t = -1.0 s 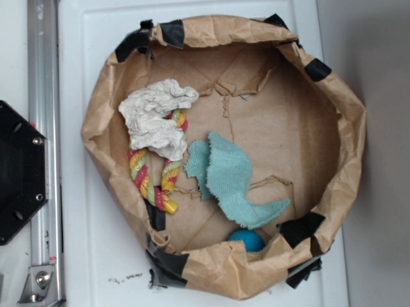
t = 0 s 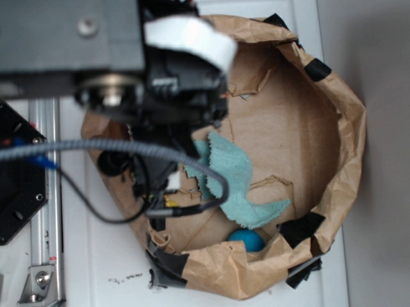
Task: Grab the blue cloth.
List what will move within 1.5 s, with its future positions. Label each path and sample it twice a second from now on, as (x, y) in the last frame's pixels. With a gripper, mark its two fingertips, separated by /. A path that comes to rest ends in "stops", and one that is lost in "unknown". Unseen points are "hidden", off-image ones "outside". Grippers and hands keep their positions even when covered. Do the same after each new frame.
light blue cloth: (229, 181) (230, 181) (232, 182) (238, 175)
black robot gripper: (146, 120)/(209, 128) (201, 135)/(258, 151) (208, 164)/(259, 185) (229, 163)/(247, 170)

